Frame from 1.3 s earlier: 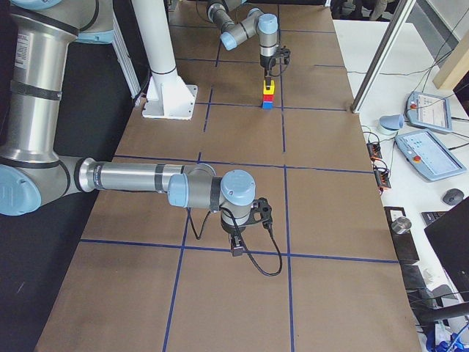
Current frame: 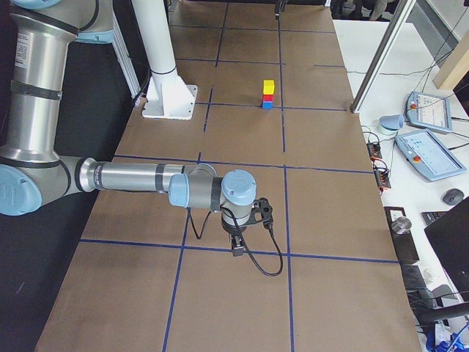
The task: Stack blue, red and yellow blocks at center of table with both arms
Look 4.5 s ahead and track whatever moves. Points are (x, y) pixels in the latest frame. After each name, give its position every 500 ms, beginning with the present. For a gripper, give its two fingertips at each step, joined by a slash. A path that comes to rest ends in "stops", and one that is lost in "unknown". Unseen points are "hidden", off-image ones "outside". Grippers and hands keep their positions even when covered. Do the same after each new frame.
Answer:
robot's left gripper: (278, 6)/(273, 13) outside outside stops

